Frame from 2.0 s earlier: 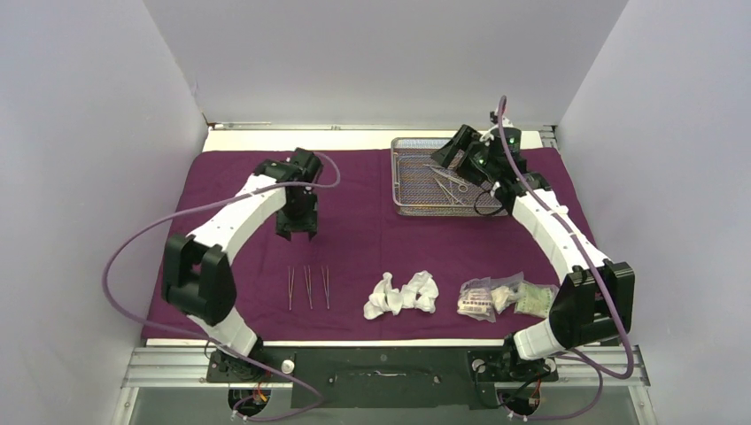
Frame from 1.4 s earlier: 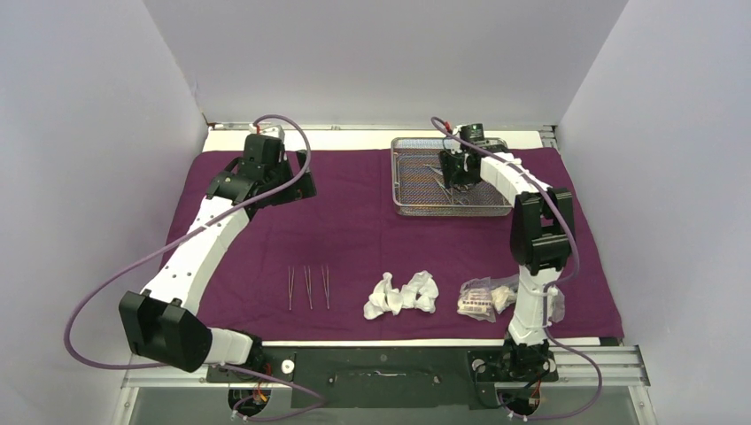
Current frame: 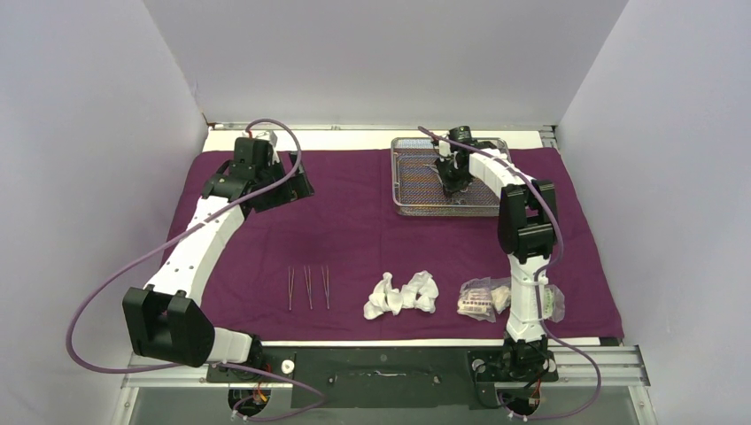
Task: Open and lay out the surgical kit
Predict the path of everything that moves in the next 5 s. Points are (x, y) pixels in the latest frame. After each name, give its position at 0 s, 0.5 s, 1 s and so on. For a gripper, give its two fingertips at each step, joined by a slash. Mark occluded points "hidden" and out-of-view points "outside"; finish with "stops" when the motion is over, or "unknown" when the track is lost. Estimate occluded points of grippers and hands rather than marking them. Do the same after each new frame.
long steel ring-handled forceps: (451, 193) (450, 177) (433, 172) (372, 192) (363, 214) stops
robot's left gripper: (282, 206)/(313, 196) (292, 203)/(321, 193) (325, 202)/(349, 193) (269, 217)/(297, 201) (247, 234)/(276, 217) (247, 240)/(276, 223) (250, 238)/(278, 221) (262, 234)/(290, 218) (265, 230)/(293, 215) stops
robot's right gripper: (447, 193)/(449, 192) (450, 167)/(452, 167) (433, 160)/(435, 160) (367, 189)/(369, 189) (363, 209)/(365, 209) (356, 210)/(367, 211) (365, 181)/(380, 181) (440, 168)/(466, 162) (444, 189)/(460, 181) (445, 183)/(456, 177) (452, 180)/(452, 180)

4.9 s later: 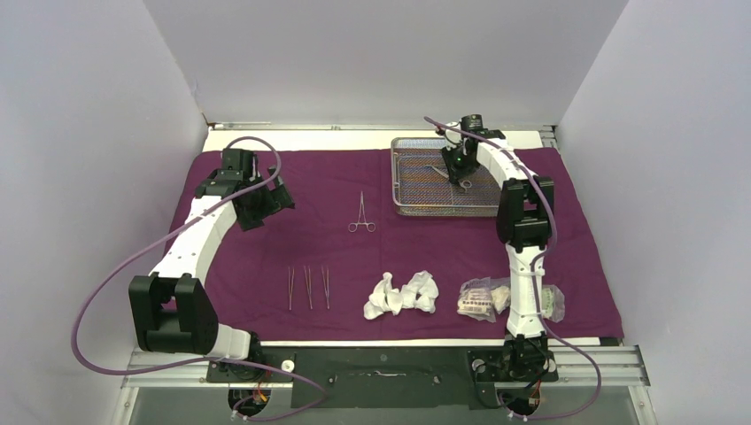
steel surgical scissors: (452, 177) (454, 175) (461, 154) hidden hidden hidden (327, 214) stops
robot's left gripper: (266, 226)/(293, 210) (266, 226)/(293, 210) (264, 225)/(292, 209) (252, 227)/(281, 211) (239, 238)/(269, 220) (238, 246)/(269, 228) (238, 251)/(270, 234) (237, 252)/(268, 235) (234, 249)/(265, 232) (238, 242)/(269, 224) (243, 239)/(273, 222)
robot's right gripper: (450, 181)/(452, 180) (453, 179)/(453, 179) (456, 158)/(457, 157) (421, 139)/(422, 139) (353, 176)/(354, 176) (339, 205)/(340, 205) (328, 213)/(329, 213) (320, 210)/(328, 211) (342, 165)/(360, 165) (437, 129)/(449, 129) (456, 156)/(466, 158)

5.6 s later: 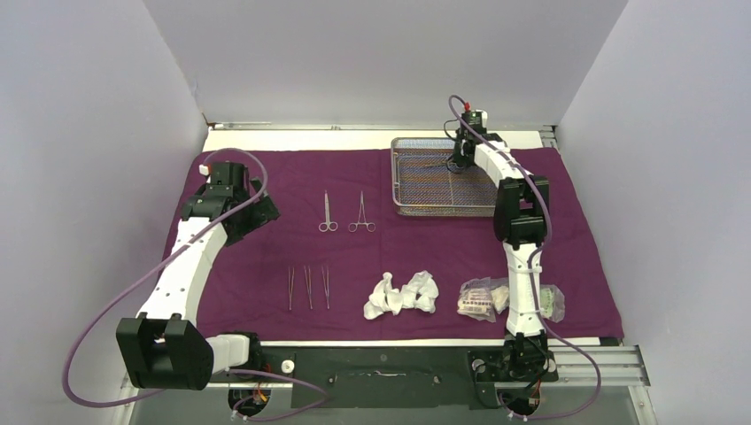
small steel ring-handled forceps: (445, 164) (441, 167) (433, 173) (428, 177) (428, 177) (430, 176) (433, 173) (435, 156) (408, 147) hidden hidden
robot's left gripper: (245, 240)/(274, 222) (246, 241)/(275, 224) (249, 244)/(278, 227) (251, 244)/(280, 228) (252, 246)/(281, 230) (252, 246)/(282, 230) (253, 246)/(282, 230) (255, 244)/(284, 228) (269, 227)/(295, 211) (239, 239)/(268, 220) (223, 252)/(253, 231)
robot's right gripper: (459, 161)/(463, 161) (459, 168)/(461, 169) (443, 183)/(447, 183) (434, 164)/(446, 164) (422, 174)/(433, 167) (424, 182)/(432, 177) (431, 179)/(432, 178) (435, 163)/(436, 162) (419, 150)/(420, 150) (335, 184)/(336, 184) (306, 202)/(307, 202)

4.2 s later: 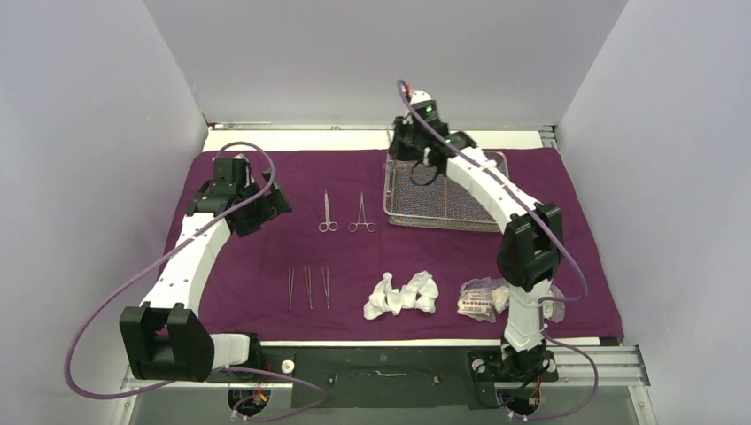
small steel ring-handled forceps: (394, 144) hidden hidden (300, 215) stops
robot's left gripper: (262, 229)/(290, 213) (228, 243)/(258, 223) (224, 255)/(254, 234) (224, 256)/(255, 235) (223, 258)/(254, 238) (222, 255)/(254, 235) (230, 243)/(263, 226) (233, 232)/(266, 215) (233, 234)/(265, 216) (236, 242)/(268, 224) (228, 250)/(261, 232)
robot's right gripper: (391, 155)/(392, 155) (316, 195)/(318, 195) (303, 208)/(304, 208) (298, 213)/(299, 213) (299, 215)/(303, 215) (299, 207)/(312, 207) (399, 178)/(413, 179) (475, 235)/(477, 235) (484, 235)/(486, 236) (485, 227)/(489, 228) (524, 205)/(545, 215)

